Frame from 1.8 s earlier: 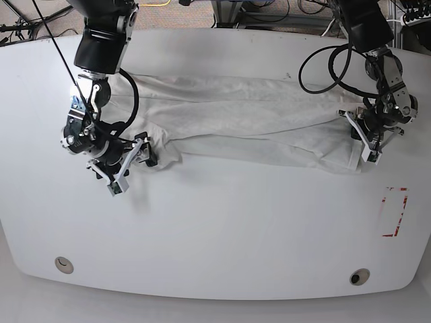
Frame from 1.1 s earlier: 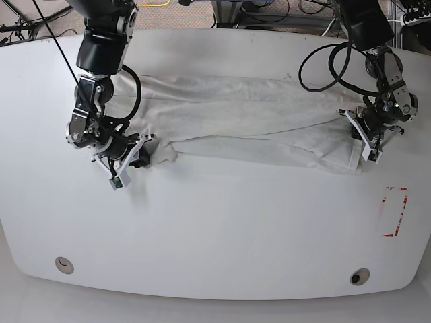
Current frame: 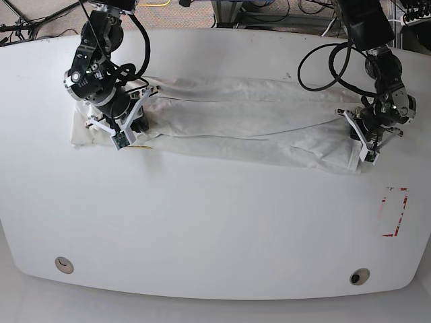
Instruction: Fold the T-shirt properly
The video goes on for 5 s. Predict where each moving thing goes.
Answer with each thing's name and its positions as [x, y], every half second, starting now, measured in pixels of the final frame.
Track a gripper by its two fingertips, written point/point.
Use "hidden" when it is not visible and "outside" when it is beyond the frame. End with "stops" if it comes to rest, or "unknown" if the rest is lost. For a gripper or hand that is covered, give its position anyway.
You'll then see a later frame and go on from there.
robot's left gripper: [349, 134]/[349, 134] [348, 133]/[348, 133] [349, 133]/[348, 133] [348, 133]/[348, 133] [350, 133]/[350, 133] [350, 133]/[350, 133] [350, 133]/[350, 133] [350, 133]/[350, 133] [350, 133]/[349, 133] [352, 131]/[351, 131] [369, 125]/[369, 125]
robot's right gripper: [144, 131]/[142, 132] [146, 110]/[144, 111] [132, 114]/[130, 114] [132, 133]/[130, 134] [120, 134]/[118, 134] [114, 133]/[91, 136] [87, 139]/[60, 140] [94, 131]/[67, 133] [126, 131]/[121, 132] [138, 122]/[133, 123] [140, 122]/[135, 123]

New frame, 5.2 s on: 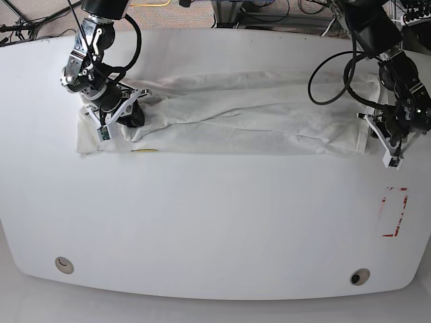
white T-shirt with yellow print: [226, 115] [226, 115] [226, 115] [227, 115] [226, 113] [215, 114] [205, 115] [195, 116] [192, 116] [191, 116] [197, 115]
robot's left gripper: [378, 138]/[373, 137] [392, 127]/[365, 127] [385, 124]/[363, 126] [368, 126]/[348, 125] [355, 117]/[354, 116] [348, 122]/[346, 121] [286, 124]/[285, 123] [239, 136]/[238, 134] [230, 133]/[228, 132] [222, 146]/[205, 124] [221, 170]/[198, 139]
robot's right gripper: [140, 122]/[135, 123] [140, 122]/[136, 123] [140, 122]/[136, 123] [142, 123]/[137, 124] [143, 123]/[138, 124] [143, 124]/[138, 124] [143, 123]/[139, 124] [143, 123]/[139, 124] [143, 123]/[139, 124] [144, 123]/[139, 124] [149, 123]/[145, 124]

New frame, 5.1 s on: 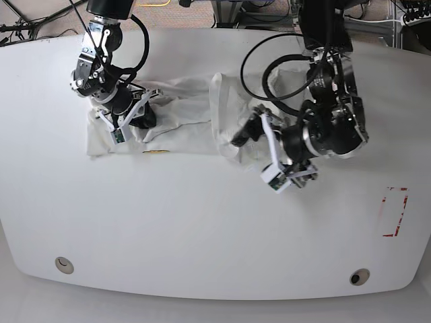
robot's left gripper: [251, 174]/[226, 146] [300, 145]/[294, 141] [286, 125]/[286, 125] [223, 98]/[223, 98] [255, 134]/[255, 133] [288, 133]/[288, 133] [287, 118]/[287, 118] [290, 118]/[290, 117] stops
robot's right gripper: [152, 123]/[148, 125] [157, 123]/[153, 124] [157, 123]/[153, 124] [157, 123]/[153, 124] [157, 123]/[153, 124] [156, 122]/[151, 124] [160, 134]/[143, 139] [126, 156]/[99, 155] [84, 148]/[64, 139] [96, 132]/[77, 122] [130, 129]/[109, 124]

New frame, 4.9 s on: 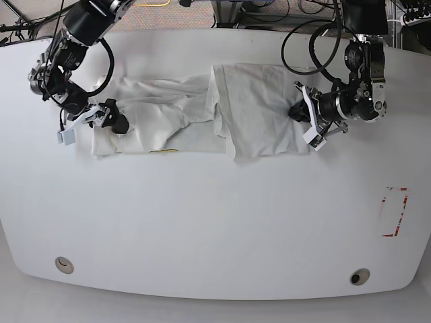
white T-shirt with yellow print: [205, 113] [197, 119] [190, 125] [185, 130] [191, 133] [193, 135] [189, 136] [189, 136] [191, 134] [201, 133] [211, 136]
robot's left gripper: [293, 118]/[293, 118] [292, 118]/[292, 118] [277, 124]/[276, 124] [249, 137]/[249, 137] [236, 136]/[236, 136] [225, 133]/[225, 132] [222, 131]/[222, 131] [221, 131]/[221, 131] [223, 133]/[223, 133] [240, 138]/[235, 135] [266, 162]/[250, 155]
robot's right gripper: [124, 131]/[104, 125] [122, 124]/[119, 124] [105, 130]/[102, 130] [112, 153]/[108, 154] [155, 151]/[150, 153] [196, 156]/[192, 159] [211, 151]/[207, 155] [228, 144]/[201, 166] [216, 144]/[187, 165] [179, 153]/[149, 166] [184, 136]/[156, 151]

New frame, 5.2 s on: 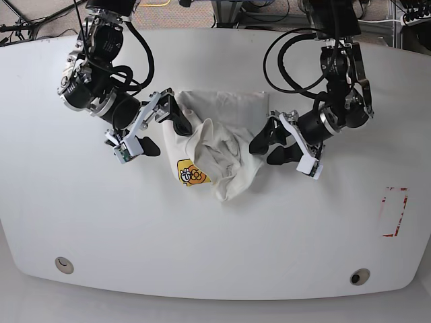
white T-shirt with yellow print: [215, 137] [218, 138] [220, 139] [219, 138] [218, 137] [221, 136] [224, 136] [243, 132] [255, 129] stops
robot's left gripper: [271, 165]/[256, 156] [347, 163]/[330, 156] [408, 153]/[392, 150] [416, 141]/[399, 139] [416, 141]/[400, 139] [416, 141]/[399, 139] [412, 132]/[396, 131] [402, 130]/[386, 128] [362, 134]/[346, 127] [312, 124]/[297, 114] [281, 110]/[265, 98]
robot's right gripper: [188, 135]/[161, 152] [218, 122]/[193, 146] [233, 124]/[207, 149] [265, 98]/[244, 126] [273, 86]/[253, 116] [252, 129]/[228, 157] [230, 134]/[205, 156] [273, 113]/[252, 137] [251, 142]/[227, 167] [240, 161]/[225, 176] [232, 173]/[225, 178]

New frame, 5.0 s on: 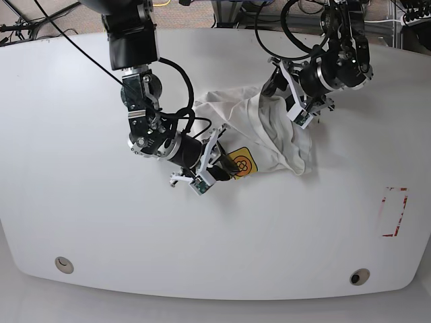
white T-shirt with yellow print: [254, 129] [237, 132] [224, 131] [222, 131] [223, 130] [224, 130] [219, 129] stops
robot's left gripper: [281, 110]/[265, 98] [295, 113]/[280, 102] [289, 138]/[275, 130] [299, 166]/[282, 155] [289, 134]/[273, 121] [271, 111]/[256, 101] [263, 145]/[249, 138] [266, 169]/[252, 163] [295, 190]/[280, 181] [297, 168]/[281, 155] [284, 140]/[268, 127]
robot's right gripper: [232, 173]/[225, 178] [202, 163]/[196, 167] [179, 145]/[172, 149] [179, 143]/[171, 148] [178, 143]/[170, 148] [177, 142]/[170, 146] [187, 123]/[179, 127] [201, 111]/[193, 115] [194, 127]/[185, 132] [203, 154]/[175, 169] [190, 174]/[164, 185]

